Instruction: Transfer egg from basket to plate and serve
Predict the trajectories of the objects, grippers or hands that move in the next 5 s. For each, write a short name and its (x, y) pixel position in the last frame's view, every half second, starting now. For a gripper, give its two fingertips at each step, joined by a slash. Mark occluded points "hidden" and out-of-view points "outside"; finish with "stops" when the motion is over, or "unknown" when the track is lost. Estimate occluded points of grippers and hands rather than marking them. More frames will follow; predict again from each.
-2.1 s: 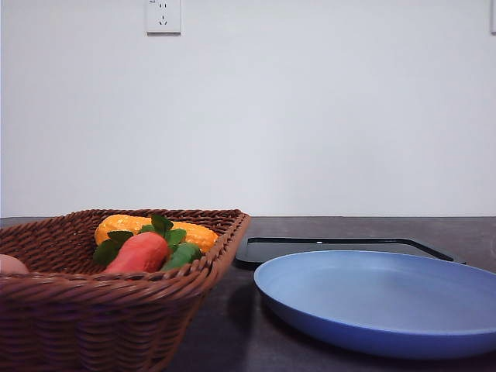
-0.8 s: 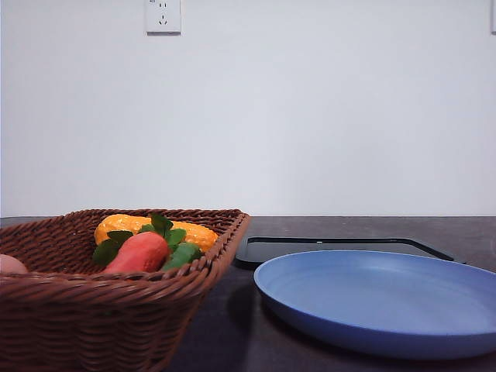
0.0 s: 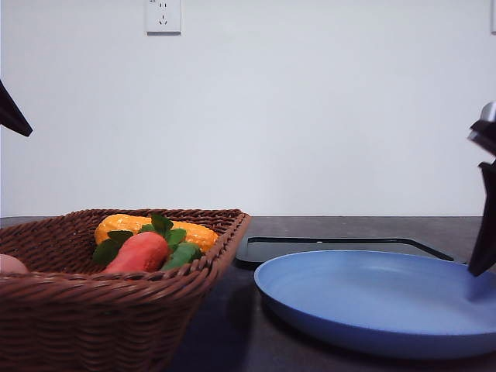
blue plate: (390, 304) (399, 275) (409, 245) (425, 202) (425, 203) (425, 203) (422, 201) (398, 194) (363, 190) (348, 192) (349, 189)
brown egg: (4, 275) (4, 275) (4, 275) (4, 275) (4, 275) (0, 275) hidden (83, 196) (231, 120) (310, 158) (317, 156)
left gripper: (29, 134)/(0, 170) (40, 110)/(2, 149) (51, 87)/(5, 128) (52, 119)/(4, 144) (36, 250)/(0, 252) (25, 293)/(0, 287) (32, 287)/(0, 277) (118, 206)/(69, 195) (263, 121)/(205, 117) (345, 158)/(285, 158) (353, 155)/(285, 162)
right gripper: (473, 274)/(494, 314) (483, 253)/(494, 283) (493, 234)/(494, 254) outside outside outside outside outside (455, 187)/(467, 204) (441, 187)/(454, 204) (444, 188)/(456, 204)

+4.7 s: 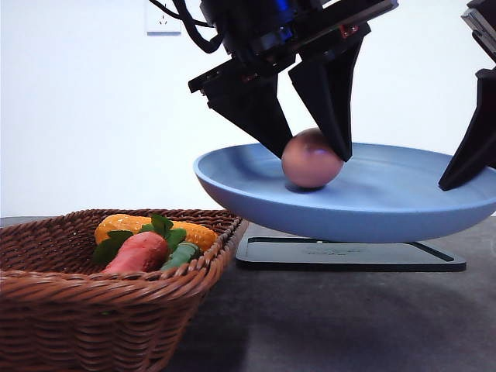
blue plate: (349, 192) (349, 188) (357, 201) (359, 219) (347, 239) stops
brown egg: (312, 159) (321, 154) (353, 184) (355, 213) (299, 232) stops
left gripper: (348, 160)/(287, 159) (356, 153)/(284, 164) outside outside outside outside outside (55, 79)/(50, 81) (42, 65)/(38, 68) (27, 50)/(23, 53) outside
right gripper: (442, 188)/(455, 205) (445, 188)/(457, 204) (437, 200)/(447, 210) (424, 216)/(434, 221) (403, 235)/(417, 241) (402, 223)/(426, 239) (406, 149)/(420, 154) (406, 90)/(412, 92) (405, 92)/(410, 97) (403, 106)/(407, 112) (402, 102)/(406, 109)

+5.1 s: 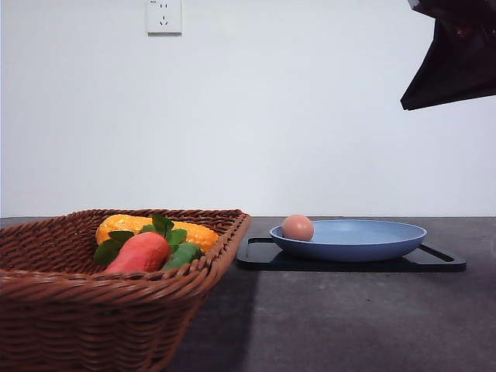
right gripper: (402, 102)/(406, 109) (402, 102)/(406, 109) (402, 102)/(406, 109) (402, 102)/(406, 109) (402, 102)/(406, 109) (419, 81)/(423, 88) outside outside outside outside outside

